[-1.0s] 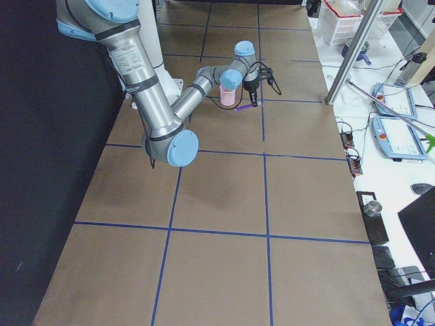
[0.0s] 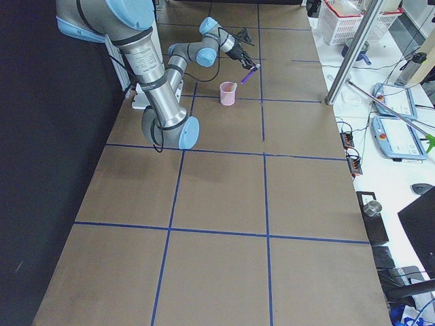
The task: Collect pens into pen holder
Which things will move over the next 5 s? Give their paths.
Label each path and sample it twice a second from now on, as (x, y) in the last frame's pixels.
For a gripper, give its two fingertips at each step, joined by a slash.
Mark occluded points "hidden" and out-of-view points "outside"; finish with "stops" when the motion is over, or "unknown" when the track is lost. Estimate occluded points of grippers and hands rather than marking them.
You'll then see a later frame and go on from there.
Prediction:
purple pen: (250, 74) (237, 70) (228, 67) (231, 68) (231, 74) (230, 80) (231, 85) (231, 88) (231, 88) hidden hidden
robot's right gripper: (257, 69)/(257, 71) (235, 62)/(236, 64) (232, 62)/(233, 64) (236, 64)/(237, 66) (236, 71)/(236, 72) (235, 76)/(236, 77) (235, 76)/(236, 78) (238, 70)/(241, 80) (251, 74)/(256, 84) (262, 102)/(270, 115) (263, 149)/(271, 169)

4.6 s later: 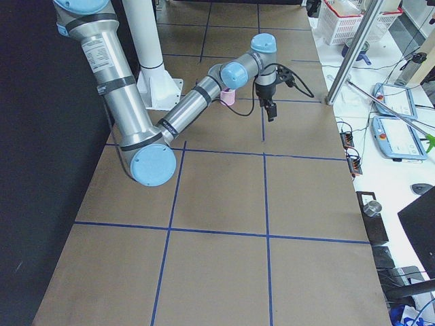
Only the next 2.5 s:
robot's right gripper: (263, 115)/(271, 129) (261, 163)/(269, 184) (248, 196)/(254, 220) (232, 211)/(235, 236) (230, 216)/(233, 241) (230, 216)/(233, 241)

